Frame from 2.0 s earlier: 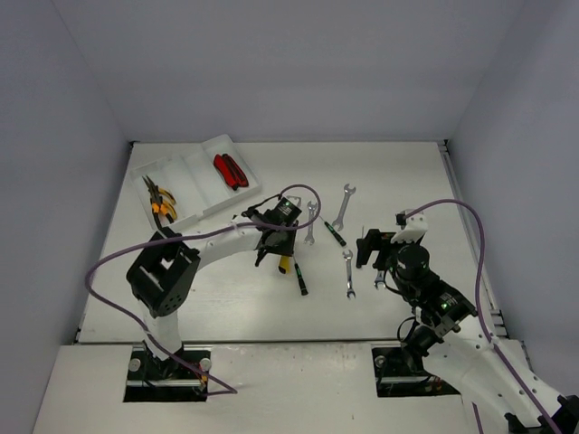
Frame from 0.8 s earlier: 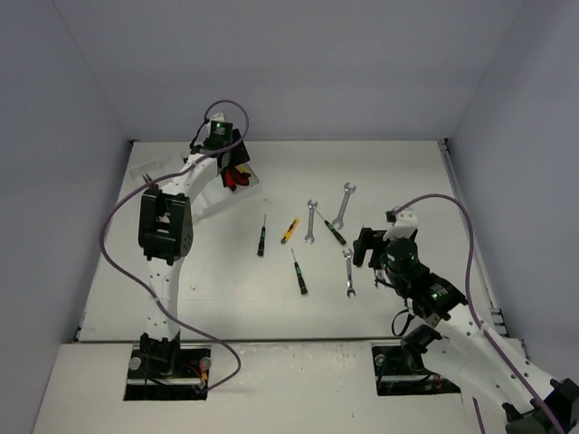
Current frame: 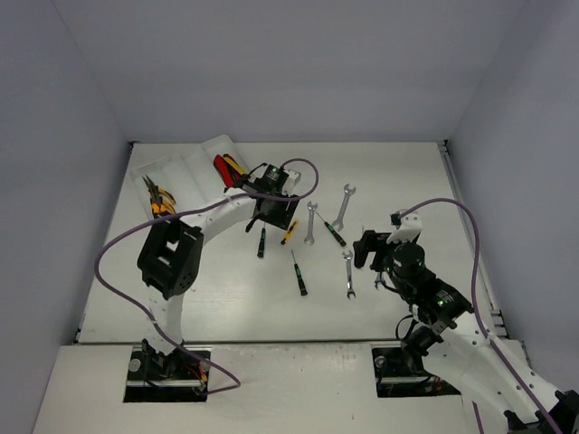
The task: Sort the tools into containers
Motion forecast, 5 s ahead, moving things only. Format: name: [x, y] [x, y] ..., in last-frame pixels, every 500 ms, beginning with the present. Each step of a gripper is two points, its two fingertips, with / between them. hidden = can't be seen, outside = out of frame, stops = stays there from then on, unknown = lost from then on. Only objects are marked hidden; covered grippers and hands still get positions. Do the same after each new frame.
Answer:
slim yellow utility knife: [289, 231] [289, 231] [289, 231] [250, 184] [233, 166] hidden [233, 169] stops
green and black screwdriver: [262, 236] [262, 236] [262, 236] [262, 236] [262, 236] [262, 236] [262, 236] [260, 237] [241, 218] [195, 186] hidden
robot's left gripper: [270, 220]/[287, 227] [285, 233]/[297, 239] [287, 232]/[291, 234] [243, 188]/[247, 188] [227, 169]/[238, 165] [240, 188]/[256, 187] [252, 234]/[267, 237] [256, 243]/[261, 244] [230, 214]/[235, 213] [186, 187]/[190, 185] [177, 192]/[189, 185]

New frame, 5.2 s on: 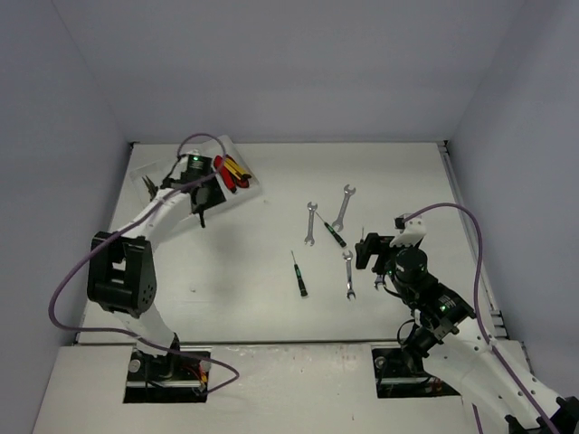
green and black screwdriver: [299, 273] [299, 273] [300, 273] [280, 248] [217, 199] [184, 185] hidden hidden hidden hidden hidden
green and black screwdriver: [361, 248] [361, 248] [361, 248] [361, 248] [361, 248] [361, 248] hidden [361, 248] [361, 247] [358, 245] [338, 236]
robot's left gripper: [207, 205]/[221, 200] [280, 258]/[294, 257] [294, 271]/[304, 270] [287, 264]/[291, 264] [201, 179]/[205, 177] [178, 195]/[188, 191] [167, 179]/[188, 170] [202, 221]/[226, 222] [196, 224]/[220, 225] [198, 224]/[222, 226] [224, 229]/[246, 231]
robot's right gripper: [356, 244]/[385, 244] [358, 243]/[387, 243] [359, 243]/[388, 243] [359, 243]/[388, 243] [357, 244]/[386, 245] [354, 247]/[383, 247] [352, 252]/[375, 254] [360, 248]/[372, 250] [358, 249]/[367, 252] [358, 249]/[363, 250] [331, 233]/[336, 232]

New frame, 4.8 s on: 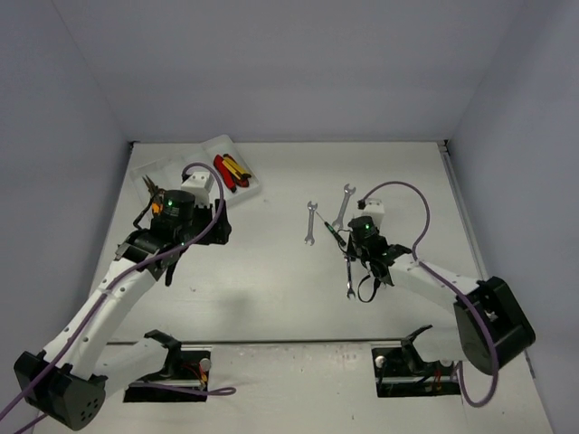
green and black screwdriver: [354, 241] [316, 228] [295, 231] [292, 235] [291, 235] [291, 235] [259, 223] [202, 190] [183, 187] hidden hidden
robot's left gripper: [206, 225]/[230, 227] [250, 229]/[271, 231] [266, 219]/[286, 220] [274, 220]/[293, 221] [286, 224]/[299, 224] [296, 223]/[299, 223] [260, 213]/[264, 212] [192, 172]/[195, 170] [177, 191]/[186, 187] [187, 170]/[212, 164] [195, 229]/[221, 227]
robot's right gripper: [351, 242]/[355, 243] [312, 235]/[316, 234] [295, 239]/[299, 238] [290, 240]/[294, 238] [288, 239]/[292, 238] [290, 238]/[295, 236] [294, 235]/[315, 228] [307, 241]/[329, 235] [314, 245]/[337, 238] [332, 233]/[348, 229] [329, 237]/[341, 235]

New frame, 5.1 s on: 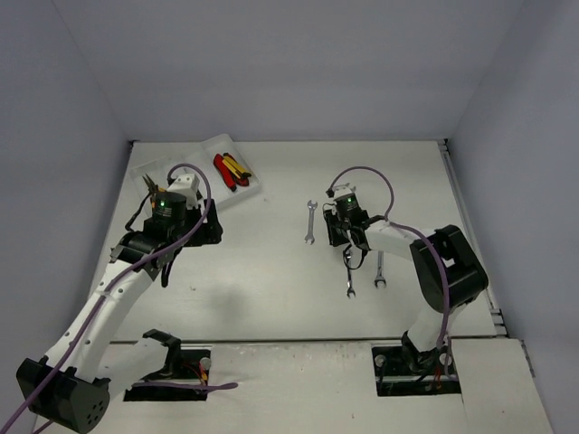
green and black screwdriver: hidden hidden [297, 218] [283, 226] [277, 231] [249, 213] [186, 177] [181, 189] [178, 195] stops
robot's left gripper: [194, 231]/[220, 229] [208, 233]/[233, 231] [252, 220]/[274, 218] [269, 213]/[292, 211] [278, 217]/[288, 216] [268, 214]/[272, 213] [190, 171]/[193, 169] [174, 190]/[186, 184] [235, 174]/[255, 174] [286, 215]/[304, 218] [299, 223]/[313, 226]
robot's right gripper: [330, 238]/[338, 236] [326, 242]/[331, 241] [299, 232]/[304, 230] [283, 234]/[288, 233] [277, 238]/[282, 236] [274, 238]/[291, 231] [294, 243]/[314, 236] [310, 245]/[331, 239] [332, 237]/[355, 235] [347, 242]/[370, 243] [351, 248]/[373, 250]

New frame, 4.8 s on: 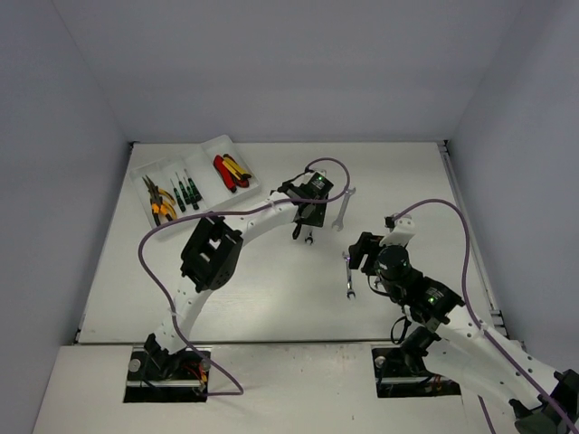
silver wrench: [310, 222] [304, 231] [288, 254] [282, 264] [277, 256] [268, 241] [258, 226] [242, 211] [215, 192] [208, 187] hidden
robot's left gripper: [297, 219]/[314, 222] [303, 227]/[311, 229] [284, 256]/[289, 257] [275, 267]/[285, 270] [276, 262]/[285, 265] [280, 263]/[284, 264] [265, 245]/[268, 245] [226, 189]/[230, 188] [206, 188]/[213, 185] [195, 168]/[215, 162] [198, 204]/[221, 202]
robot's right gripper: [351, 247]/[373, 248] [351, 249]/[373, 251] [351, 249]/[373, 251] [351, 250]/[373, 251] [352, 249]/[374, 251] [351, 249]/[373, 252] [351, 249]/[374, 251] [351, 250]/[373, 252] [350, 252]/[373, 254] [344, 266]/[364, 268] [345, 271]/[354, 271]

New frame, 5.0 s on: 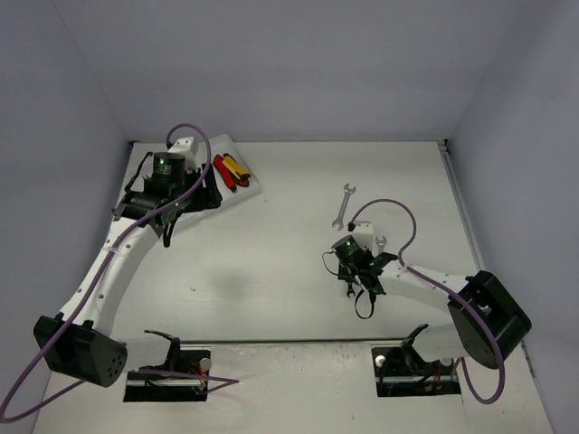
silver wrench: [349, 274] [310, 267] [281, 262] [266, 251] [262, 248] [261, 245] [234, 202] [212, 186] [204, 186] [202, 187] hidden
robot's left gripper: [198, 200]/[221, 198] [194, 226]/[216, 225] [193, 225]/[215, 224] [229, 229]/[247, 226] [248, 229]/[264, 227] [261, 228]/[263, 227] [237, 192]/[240, 191] [208, 165]/[210, 163] [192, 171]/[204, 165] [183, 151]/[206, 146] [193, 183]/[219, 183]
robot's right gripper: [345, 271]/[355, 271] [320, 266]/[324, 266] [273, 262]/[277, 261] [263, 248]/[266, 247] [259, 244]/[262, 242] [260, 244]/[263, 242] [271, 242]/[287, 235] [313, 244]/[331, 241] [347, 246]/[371, 251] [373, 251]/[395, 260] [373, 263]/[388, 268]

